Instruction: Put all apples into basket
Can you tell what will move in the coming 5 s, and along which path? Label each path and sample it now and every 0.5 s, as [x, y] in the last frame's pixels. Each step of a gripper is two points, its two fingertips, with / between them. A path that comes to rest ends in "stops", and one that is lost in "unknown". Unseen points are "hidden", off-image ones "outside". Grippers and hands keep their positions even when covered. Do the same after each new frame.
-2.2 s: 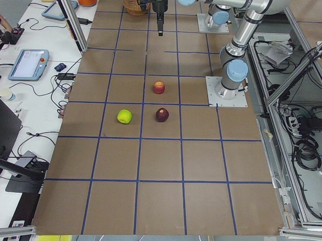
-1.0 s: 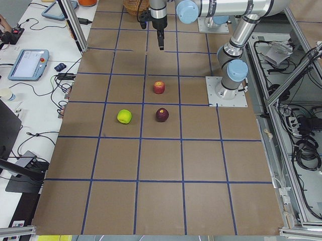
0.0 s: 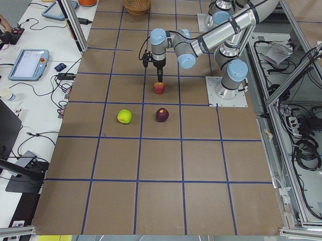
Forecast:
red-yellow apple: [159, 87] [159, 87] [159, 87] [159, 87] [156, 75] [152, 61] [147, 45] [145, 45] stops
robot's left gripper: [160, 81]/[160, 70] [162, 89]/[161, 79] [160, 91]/[159, 81] [159, 91]/[158, 81] [155, 85]/[154, 77] [150, 60]/[148, 52] [146, 46]/[143, 39] [145, 48]/[143, 39] [140, 47]/[139, 38] [149, 68]/[150, 58] [159, 91]/[161, 79]
robot's right gripper: outside outside outside outside outside outside outside outside [153, 1]/outside [145, 14]/[148, 8] [141, 32]/[145, 26]

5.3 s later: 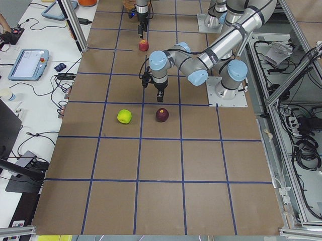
red-yellow apple: [144, 46] [144, 46] [144, 46] [144, 46] [143, 41] [142, 37] hidden hidden hidden hidden hidden
dark red apple: [162, 115] [162, 115] [162, 115] [162, 115] [162, 115] [161, 104] [157, 77] [153, 65] [149, 53] [147, 48] [147, 49]
robot's left gripper: [161, 100]/[163, 88] [163, 108]/[165, 95] [164, 117]/[166, 104] [162, 119]/[164, 106] [162, 119]/[162, 106] [162, 115]/[162, 105] [158, 81]/[157, 72] [156, 48]/[155, 40] [151, 49]/[150, 41] [148, 52]/[147, 44] [148, 52]/[147, 44]
robot's right gripper: [142, 38]/[146, 32] [142, 43]/[145, 37] [143, 47]/[146, 40] [142, 50]/[145, 43] [141, 48]/[144, 42] [136, 21]/[140, 15] outside outside outside outside outside

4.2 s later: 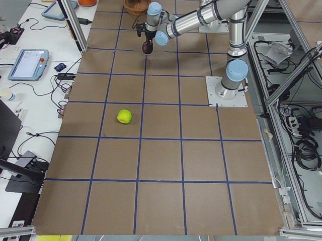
dark red apple: [147, 48] [147, 48] [147, 49] [147, 49] [147, 49] [147, 49] [147, 49] [147, 49] [146, 46] [144, 43] [143, 29]
green apple: [124, 116] [124, 116] [124, 116] [124, 116] [124, 116] [124, 116] [123, 114] [123, 108] [127, 90] [131, 73] [134, 58]
robot's left gripper: [149, 51]/[148, 44] [148, 51]/[147, 44] [146, 52]/[145, 43] [135, 64]/[136, 54] [129, 98]/[134, 86] [126, 117]/[132, 105] [121, 124]/[127, 113] [120, 113]/[125, 104] [129, 80]/[130, 72] [133, 68]/[134, 60] [133, 63]/[133, 55]
robot's right gripper: outside outside outside [138, 1]/outside [139, 18]/[143, 11] [141, 35]/[146, 28] [143, 46]/[147, 38] [144, 50]/[148, 43] [145, 55]/[148, 47] [145, 54]/[148, 48] [140, 30]/[144, 24]

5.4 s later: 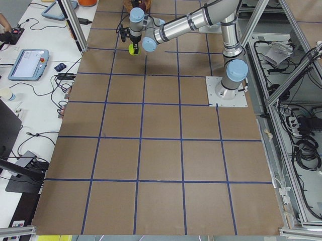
green apple: [134, 49] [139, 47] [143, 46] [146, 45] [147, 46] stops
robot's left gripper: [138, 51]/[137, 43] [149, 51]/[149, 44] [147, 50]/[147, 40] [151, 42]/[152, 34] [164, 33]/[165, 24] [168, 32]/[167, 21] [168, 33]/[168, 22] stops
robot's right gripper: [138, 6]/[142, 1] outside outside [137, 4]/outside [139, 3]/outside outside [139, 12]/[142, 5] [141, 27]/[144, 19] [139, 36]/[144, 29] [140, 41]/[146, 34] [141, 46]/[148, 39]

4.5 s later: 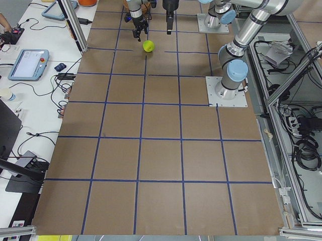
green apple: [148, 46] [148, 46] [149, 46] [149, 45] [148, 43] [147, 41] [145, 32] [142, 19] [139, 6] [138, 2] [137, 3]
robot's right gripper: [140, 41]/[146, 34] [141, 46]/[148, 39] [141, 47]/[149, 42] [145, 50]/[152, 44] [146, 51]/[153, 45] [145, 48]/[151, 43] [138, 29]/[145, 24] [137, 7]/[142, 1] [136, 3]/outside [134, 4]/outside [134, 6]/outside

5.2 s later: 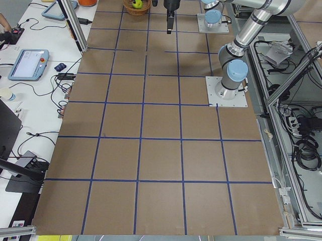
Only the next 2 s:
robot's right gripper: [135, 5]/outside outside outside outside outside

